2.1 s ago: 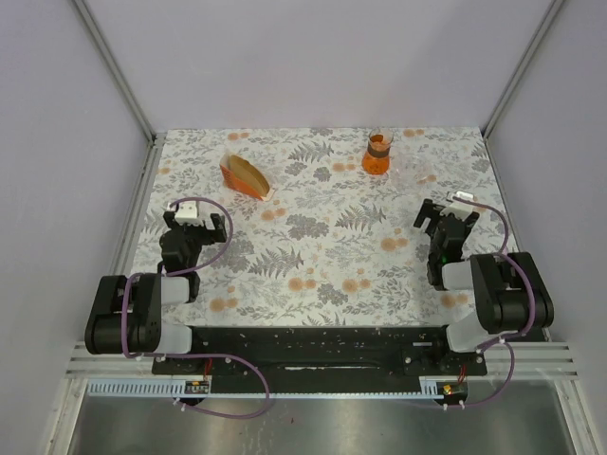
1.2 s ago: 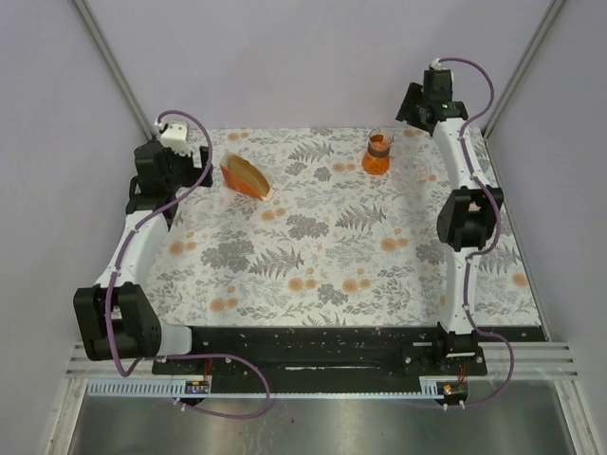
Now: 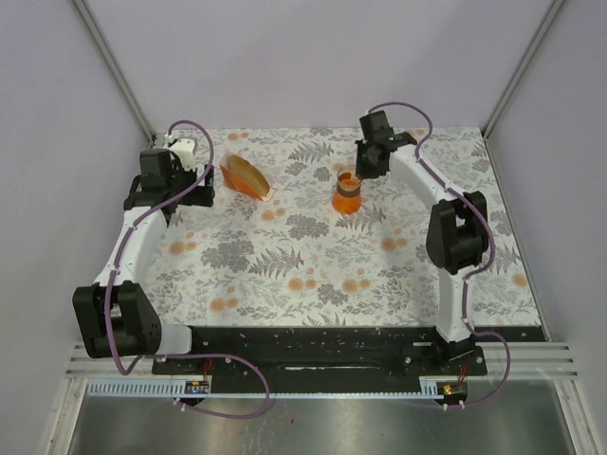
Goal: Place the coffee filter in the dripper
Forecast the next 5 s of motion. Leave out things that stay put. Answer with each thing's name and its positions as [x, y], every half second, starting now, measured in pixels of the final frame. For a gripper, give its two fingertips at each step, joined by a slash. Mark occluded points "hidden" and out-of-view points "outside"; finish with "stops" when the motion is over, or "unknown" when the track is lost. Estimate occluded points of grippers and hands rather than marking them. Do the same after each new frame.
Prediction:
orange glass carafe: [347, 191] [332, 225] [326, 232] [326, 232] [324, 235] stops
clear plastic dripper: [407, 172] [407, 172] [407, 172] hidden [407, 172] [407, 172] [407, 172] [405, 171] [387, 167] [347, 173] [324, 209]
robot's left gripper: [182, 189]/[213, 193] [211, 195]/[236, 202] [256, 199]/[277, 212] [298, 197]/[314, 211] [315, 207]/[323, 215] [323, 216]/[323, 216] [321, 206]/[326, 227] [304, 173]/[319, 204] [235, 191]/[260, 214] [209, 192]/[238, 209] [206, 193]/[235, 210]
robot's right gripper: [361, 177]/[361, 177] [345, 214]/[345, 214] [327, 212]/[343, 212] [364, 183]/[387, 187] [374, 199]/[397, 202] [395, 190]/[418, 194] [426, 161]/[444, 169] [423, 169]/[426, 170] [416, 163]/[416, 163] [356, 179]/[356, 179] [342, 199]/[342, 199]

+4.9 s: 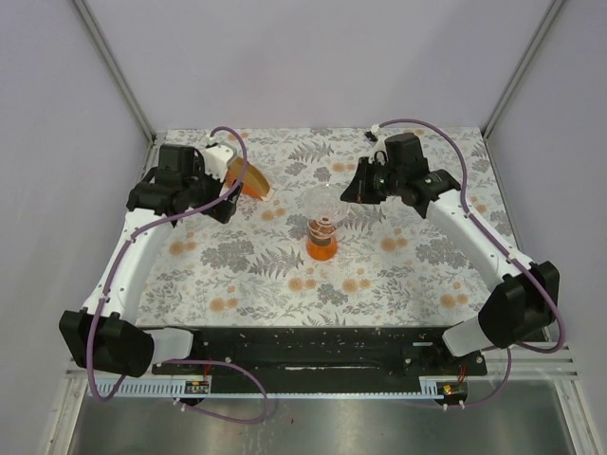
robot's left gripper: [206, 193]/[235, 210] [206, 194]/[235, 210] [206, 194]/[235, 210] [206, 194]/[235, 210] [210, 171]/[234, 183] [230, 154]/[244, 157] [235, 159]/[247, 161] [230, 160]/[241, 162] [229, 159]/[245, 162] [234, 162]/[245, 163] [235, 165]/[243, 166]
robot's right gripper: [343, 197]/[343, 197] [337, 204]/[337, 204] [337, 196]/[337, 196] [335, 197]/[336, 197] [330, 187]/[346, 185] [347, 176]/[368, 174] [352, 180]/[373, 178] [352, 182]/[373, 180] stops

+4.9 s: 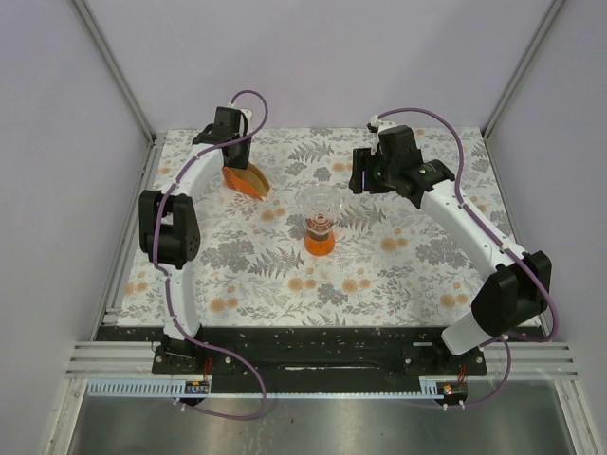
robot's left gripper: [235, 164]/[243, 166] [237, 165]/[244, 166] [241, 166]/[242, 166] [242, 166]/[242, 166] [242, 164]/[242, 164] [239, 156]/[239, 156] [237, 153]/[237, 153] [237, 151]/[237, 151] [233, 155]/[233, 155] [236, 159]/[236, 159] [237, 160]/[237, 160]
robot's right gripper: [351, 185]/[371, 183] [350, 187]/[370, 185] [350, 187]/[370, 185] [350, 187]/[370, 185] [344, 177]/[361, 176] [326, 151]/[340, 149] [305, 157]/[318, 153] [286, 162]/[301, 157] [253, 179]/[269, 170] [245, 181]/[260, 173] [246, 177]/[256, 172]

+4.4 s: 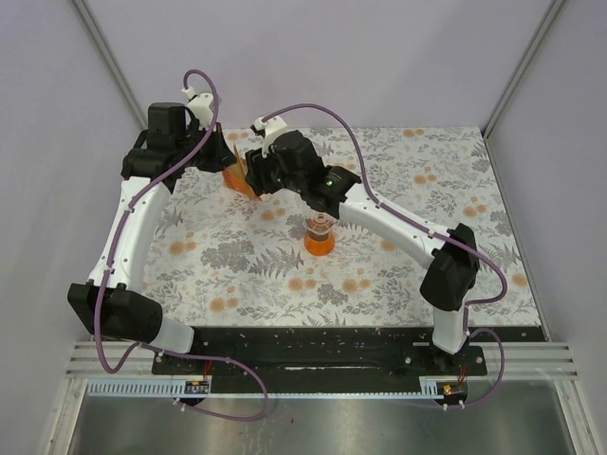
brown paper coffee filter: [243, 170] [247, 175] [252, 180] [259, 184] [299, 176] [314, 181] [322, 189] [322, 196] [317, 198] [323, 201] [325, 203]
robot's left gripper: [236, 159]/[236, 159] [237, 160]/[237, 160] [241, 166]/[241, 166] [230, 163]/[248, 167] [224, 152]/[250, 161] [255, 166]/[281, 178] [269, 172]/[295, 180] [284, 180]/[310, 183] [292, 183]/[307, 184] [289, 182]/[298, 183] [287, 182]/[304, 185]
robot's right gripper: [246, 179]/[261, 171] [245, 179]/[256, 172] [249, 176]/[256, 173] [258, 178]/[258, 178] [299, 160]/[299, 160] [316, 170]/[316, 170] [322, 178]/[322, 178] [320, 187]/[320, 187] [323, 194]/[323, 194] [327, 200]/[330, 199] [328, 202]/[336, 199]

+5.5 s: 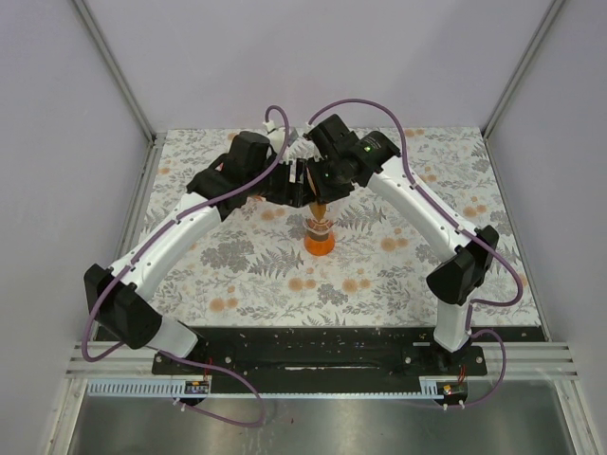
robot's left gripper: [294, 193]/[315, 198] [299, 195]/[310, 197] [298, 194]/[298, 194] [293, 195]/[293, 195] [295, 192]/[295, 192] [297, 192]/[298, 193] [286, 181]/[305, 189] [250, 160]/[274, 165] [252, 169]/[276, 173] [259, 182]/[282, 185] [269, 186]/[291, 190]
robot's right gripper: [319, 202]/[325, 200] [318, 202]/[322, 201] [330, 202]/[331, 201] [331, 199]/[341, 196] [327, 174]/[333, 172] [317, 192]/[317, 192] [323, 200]/[323, 200] [317, 209]/[317, 209] [318, 213]/[318, 213] [312, 206]/[313, 206] [310, 202]/[317, 199]

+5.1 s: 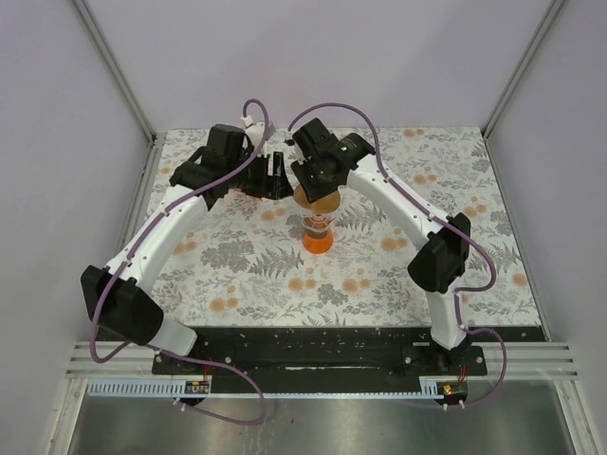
robot's left gripper: [273, 188]/[292, 191] [281, 189]/[297, 192] [281, 190]/[296, 193] [281, 190]/[296, 193] [281, 190]/[296, 193] [281, 190]/[297, 193] [280, 190]/[296, 194] [278, 191]/[296, 195] [275, 184]/[299, 191] [253, 169]/[281, 176] [198, 183]/[229, 185]
robot's right gripper: [309, 201]/[317, 197] [313, 197]/[313, 197] [310, 213]/[310, 213] [304, 202]/[311, 199] [311, 187]/[326, 180] [319, 188]/[339, 178] [321, 198]/[340, 189] [321, 200]/[340, 192] [317, 195]/[340, 185] [324, 178]/[353, 166] [394, 163]/[429, 164]

